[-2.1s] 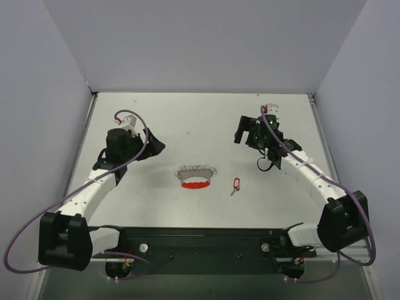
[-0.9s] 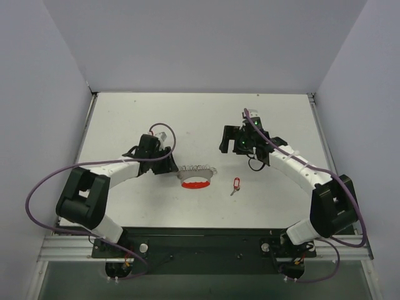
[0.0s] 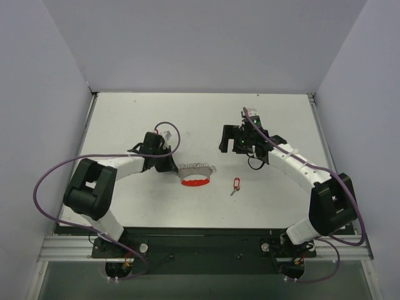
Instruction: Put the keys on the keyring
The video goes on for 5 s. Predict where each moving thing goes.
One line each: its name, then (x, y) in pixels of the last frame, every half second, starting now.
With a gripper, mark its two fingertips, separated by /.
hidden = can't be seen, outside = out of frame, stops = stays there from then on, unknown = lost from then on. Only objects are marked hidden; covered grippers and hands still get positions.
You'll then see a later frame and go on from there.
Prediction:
metal keyring holder with red handle: (196, 174) (191, 160) (194, 161) (198, 152) (196, 156) (203, 160) (199, 161) (191, 164) (191, 166) (204, 170) (207, 179)
robot's left gripper: (177, 170)/(177, 170) (180, 149)/(180, 149) (184, 141)/(184, 141) (193, 138)/(193, 138) (192, 141)/(192, 141) (193, 141)/(193, 141) (195, 143)/(195, 143) (196, 143)/(196, 143) (195, 140)/(197, 149) (190, 138)/(197, 151) (192, 150)/(201, 164)
robot's right gripper: (220, 148)/(239, 148) (212, 145)/(230, 142) (200, 144)/(216, 135) (198, 144)/(209, 133) (200, 145)/(205, 136) (197, 149)/(199, 143) (196, 148)/(198, 144) (196, 147)/(196, 147) (197, 149)/(197, 149) (204, 154)/(204, 154) (213, 167)/(213, 167)

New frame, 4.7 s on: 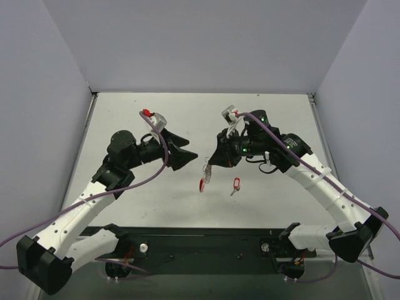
metal keyring holder with red handle: (206, 176) (209, 182) (212, 198) (217, 200) (221, 201) (215, 194) (215, 194) (215, 197) (217, 193) (219, 189) (212, 177)
robot's left gripper: (189, 142)/(197, 155) (199, 161)/(206, 175) (209, 174)/(210, 187) (215, 182)/(213, 192) (221, 180)/(219, 190) (222, 177)/(221, 188) (220, 174)/(219, 186) (217, 176)/(215, 186) (217, 183)/(217, 183) (218, 176)/(218, 176) (212, 160)/(212, 160)
robot's right gripper: (209, 161)/(209, 161) (215, 170)/(215, 170) (216, 185)/(216, 185) (218, 188)/(218, 188) (221, 188)/(221, 188) (219, 184)/(219, 184) (218, 184)/(218, 184) (218, 184)/(218, 184) (218, 184)/(218, 184) (217, 174)/(232, 156) (215, 162)/(229, 148)

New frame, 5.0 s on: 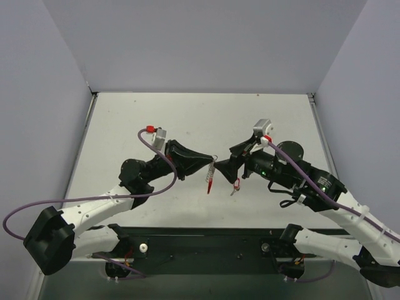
metal keyring holder with red handle: (211, 176) (210, 174) (210, 172) (212, 173) (213, 173) (219, 176) (227, 184) (223, 189) (223, 191) (225, 189) (227, 189)
robot's left gripper: (211, 159)/(211, 159) (209, 150)/(209, 150) (211, 152)/(211, 152) (212, 153)/(212, 153) (215, 155)/(215, 155) (215, 153)/(214, 165) (219, 166)/(218, 178) (220, 168)/(219, 179) (225, 169)/(225, 177) (227, 172)/(227, 177) (228, 174)/(228, 174)
robot's right gripper: (214, 162)/(227, 149) (214, 156)/(220, 148) (216, 147)/(220, 143) (216, 149)/(220, 143) (215, 151)/(215, 151) (219, 153)/(219, 153) (224, 167)/(224, 167) (223, 172)/(223, 172) (223, 171)/(223, 171) (223, 170)/(223, 170) (223, 170)/(224, 165)

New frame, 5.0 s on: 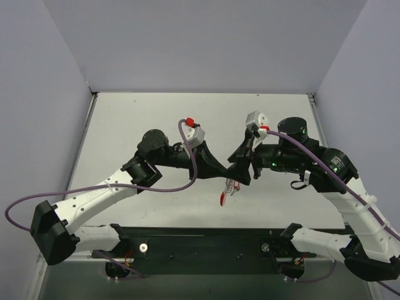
metal keyring holder with red handle: (227, 189) (219, 174) (209, 168) (200, 161) (200, 164) (201, 165) (201, 167) (201, 167) (202, 167) stops
key with red tag: (236, 186) (236, 186) (236, 186) (236, 186) (236, 186) (236, 186) (235, 186) (233, 191) (232, 186) (234, 170) (234, 157)
robot's left gripper: (228, 174)/(228, 174) (215, 163)/(215, 163) (202, 153)/(202, 153) (197, 150)/(197, 150) (197, 153)/(197, 153) (197, 154)/(197, 154) (197, 154)/(197, 154) (197, 155)/(197, 155) (198, 156)/(198, 156) stops
robot's right gripper: (221, 171)/(226, 159) (227, 156)/(244, 137) (238, 153)/(256, 147) (234, 166)/(253, 168) (231, 178)/(248, 183) (232, 182)/(242, 186) (236, 186)/(239, 187) (237, 186)/(237, 186) (237, 183)/(237, 183) (236, 164)/(236, 164) (237, 148)/(237, 148)

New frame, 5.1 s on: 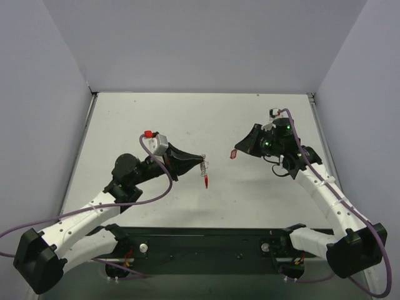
metal keyring holder with red handle: (204, 171) (210, 176) (214, 177) (216, 175) (215, 177) (211, 183) (212, 184) (213, 184) (210, 184) stops
key with red tag: (234, 153) (229, 149) (225, 148) (222, 153) (223, 157) (223, 167) (219, 171) (216, 172) stops
robot's left gripper: (202, 159)/(202, 159) (208, 166)/(208, 166) (213, 166)/(213, 166) (216, 162)/(216, 162) (214, 164)/(214, 164) (209, 170)/(209, 170) (212, 170)/(212, 170) (212, 172)/(212, 172) (209, 170)/(209, 170) stops
robot's right gripper: (236, 146)/(236, 146) (229, 139)/(229, 139) (226, 140)/(226, 140) (223, 144)/(223, 144) (223, 149)/(223, 149) (223, 160)/(223, 160) (216, 165)/(216, 165) (215, 164)/(215, 164) (215, 163)/(215, 163) (213, 167)/(213, 167) (214, 167)/(214, 167)

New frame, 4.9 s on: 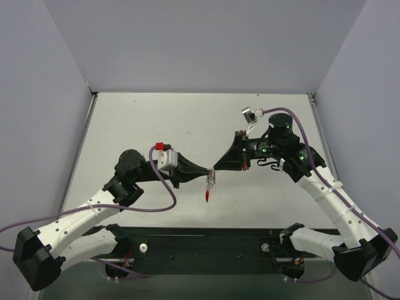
metal keyring holder with red handle: (209, 184) (209, 184) (210, 183) (211, 179) (210, 179) (208, 177) (209, 169) (210, 164) (209, 160) (210, 154) (208, 145)
key with red tag: (214, 175) (215, 174) (214, 174) (215, 171) (214, 169) (213, 165) (211, 158) (213, 151) (212, 149) (212, 145) (207, 132)
robot's left gripper: (209, 172)/(209, 172) (209, 171)/(209, 171) (209, 170)/(209, 170) (210, 166)/(210, 166) (210, 165)/(210, 165) (208, 162)/(208, 162) (207, 154)/(207, 154) (207, 148)/(207, 148) (206, 144)/(206, 144) (205, 138)/(205, 138) (201, 126)/(201, 126)
robot's right gripper: (214, 167)/(214, 167) (214, 167)/(214, 167) (214, 166)/(214, 166) (211, 164)/(211, 164) (209, 161)/(209, 161) (208, 157)/(208, 157) (207, 148)/(207, 148) (207, 143)/(207, 143) (204, 143)/(204, 143) (204, 138)/(204, 138) (200, 140)/(202, 138)

